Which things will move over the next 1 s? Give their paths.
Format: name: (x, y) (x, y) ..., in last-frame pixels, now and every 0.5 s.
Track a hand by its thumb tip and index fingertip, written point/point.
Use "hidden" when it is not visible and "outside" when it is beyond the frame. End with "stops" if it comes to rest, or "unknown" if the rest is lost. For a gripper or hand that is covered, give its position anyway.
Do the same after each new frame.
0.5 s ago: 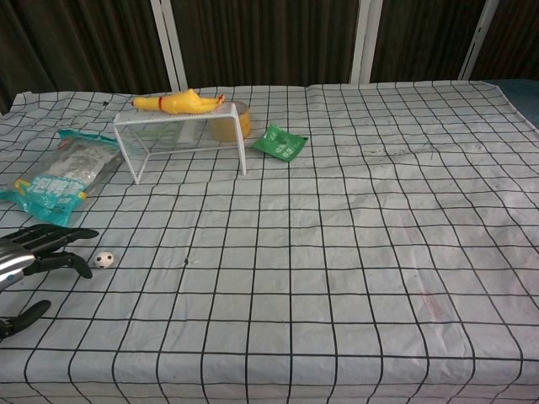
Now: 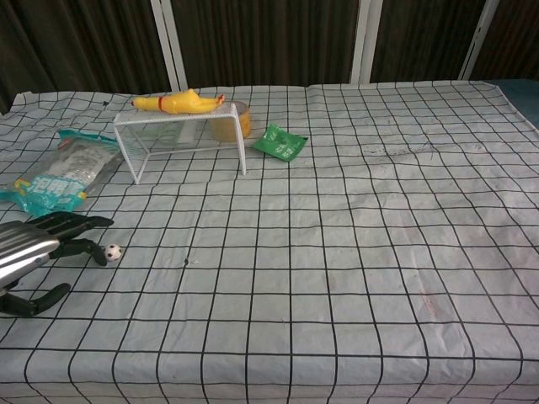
small toy soccer ball: (112, 252) (203, 179) (233, 173)
five-fingered robot hand: (67, 287)/(104, 263) (126, 134)/(157, 78) outside

